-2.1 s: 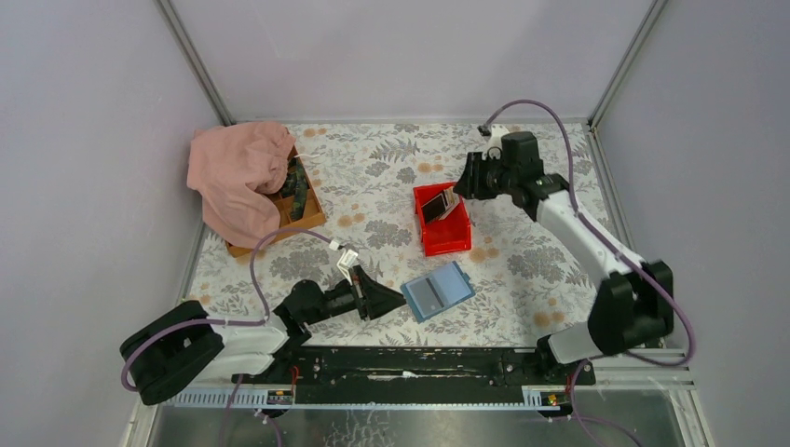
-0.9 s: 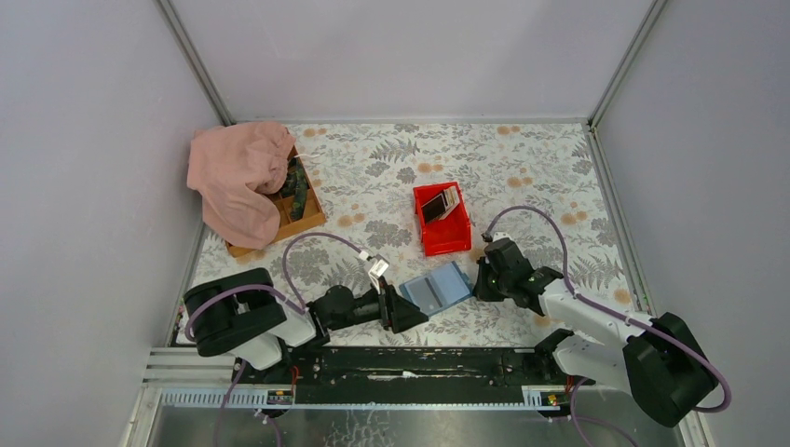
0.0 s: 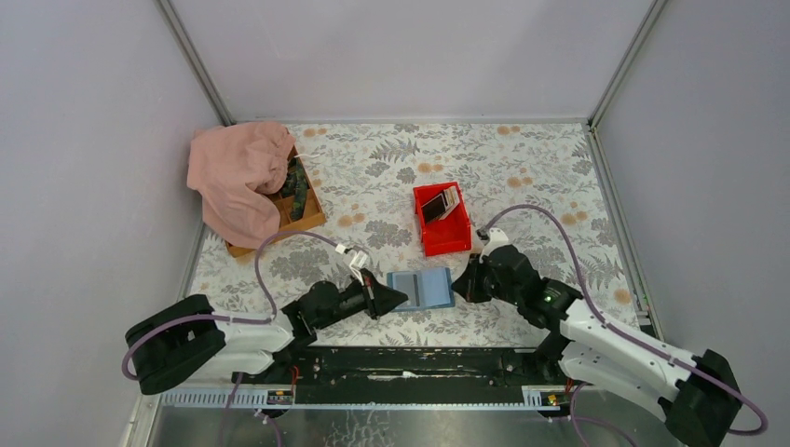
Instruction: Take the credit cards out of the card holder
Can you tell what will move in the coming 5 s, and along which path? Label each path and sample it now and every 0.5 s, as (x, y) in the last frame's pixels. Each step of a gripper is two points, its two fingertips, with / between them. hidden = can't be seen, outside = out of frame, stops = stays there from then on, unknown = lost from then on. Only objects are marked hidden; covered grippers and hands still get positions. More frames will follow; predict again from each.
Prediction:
robot's left gripper: (407, 295)/(407, 295) (404, 305)/(404, 305) (405, 304)/(405, 304) (405, 306)/(405, 306) (407, 307)/(407, 307) (411, 283)/(418, 285) (394, 288)/(404, 290) stops
robot's right gripper: (452, 286)/(452, 286) (433, 287)/(433, 287) (427, 287)/(427, 287) (420, 290)/(420, 290) (416, 288)/(416, 288) (429, 289)/(429, 289) stops

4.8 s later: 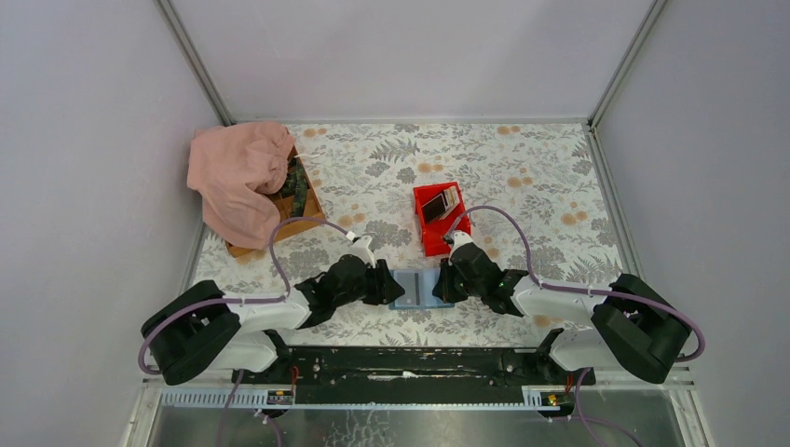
robot's left gripper: (393, 288)/(404, 289) (394, 290)/(405, 292) (400, 287)/(410, 289) (403, 288)/(414, 290) (414, 288)/(424, 290) (432, 283)/(442, 285) (432, 284)/(441, 287) (414, 287)/(414, 287) (404, 294)/(404, 294) stops
robot's right gripper: (434, 290)/(434, 290) (433, 290)/(433, 290) (432, 289)/(432, 289) (436, 290)/(436, 290) (450, 279)/(450, 279) (460, 281)/(460, 281) (458, 282)/(458, 282) (434, 286)/(435, 286) (417, 282)/(418, 282) (417, 287)/(421, 286) (416, 290)/(420, 289)

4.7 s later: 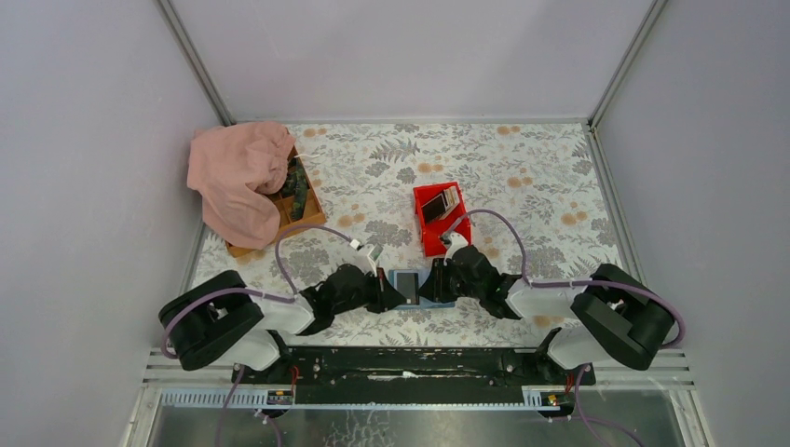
black credit card: (407, 289) (407, 289) (408, 289) (409, 287) (412, 286) (412, 286) (414, 285) (425, 280) (432, 288) (429, 306) (427, 313)
robot's left gripper: (404, 296)/(404, 296) (402, 300)/(402, 300) (401, 300)/(401, 300) (397, 299)/(397, 299) (401, 298)/(401, 298) (402, 298)/(402, 298) (404, 298)/(404, 298) (404, 298)/(404, 298) (395, 289)/(407, 295) (406, 293)/(413, 300) (415, 306)/(416, 313)
robot's right gripper: (418, 291)/(422, 290) (416, 290)/(421, 288) (415, 289)/(421, 287) (414, 289)/(421, 287) (411, 288)/(421, 286) (417, 289)/(422, 287) (422, 288)/(424, 287) (432, 283)/(432, 283) (444, 283)/(444, 283) (439, 310)/(439, 310) (435, 315)/(435, 315)

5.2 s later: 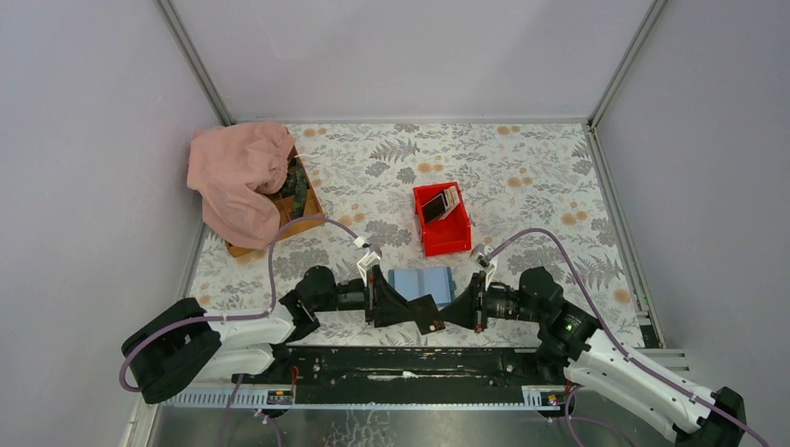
black credit card: (427, 314) (428, 311) (426, 310) (426, 312) (426, 319) (426, 329) stops
robot's left gripper: (414, 307)/(416, 317) (413, 309)/(414, 322) (419, 317)/(419, 325) (421, 323)/(421, 323) (422, 328)/(422, 328) (420, 338)/(420, 338) stops

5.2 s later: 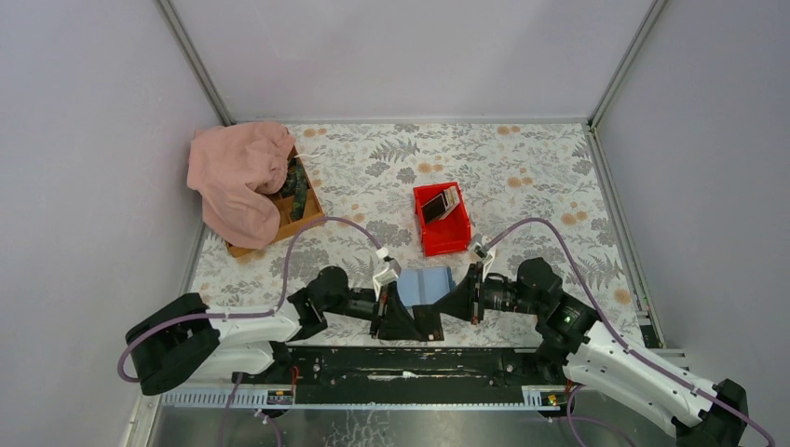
black credit card: (427, 322) (444, 245) (446, 200) (442, 193) (442, 195) (440, 201) (434, 208) (434, 211) hidden hidden hidden
robot's left gripper: (421, 332)/(421, 338) (406, 322)/(407, 327) stops
robot's right gripper: (433, 305)/(433, 305) (455, 230)/(455, 230) (460, 188)/(460, 188) (449, 181)/(449, 181) (449, 184)/(449, 184) (445, 190)/(447, 190) (442, 188)/(451, 188) (452, 213)/(452, 213) (435, 225)/(435, 225) (427, 215)/(427, 215) (431, 209)/(431, 209)

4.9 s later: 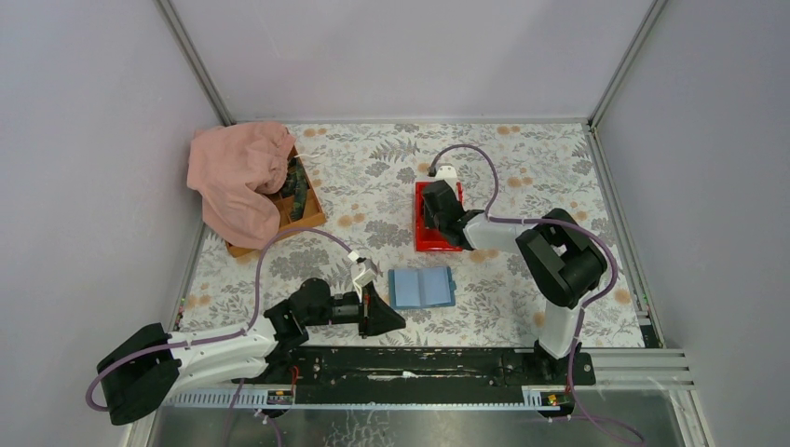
blue card holder: (421, 288) (421, 288) (421, 288) (421, 288) (421, 288) (422, 288) (423, 288) (423, 287) (427, 285) (436, 282) (440, 280)
robot's left gripper: (405, 323)/(406, 325) (403, 314)/(407, 323) (369, 287)/(388, 293) (355, 288)/(378, 292) stops
robot's right gripper: (431, 209)/(431, 209) (430, 215)/(432, 215) (399, 270)/(417, 261) (400, 294)/(424, 281) (393, 297)/(419, 282) (398, 294)/(420, 281) (404, 288)/(428, 277) (395, 294)/(421, 280) (402, 291)/(427, 279) (417, 286)/(443, 276) (432, 282)/(458, 274)

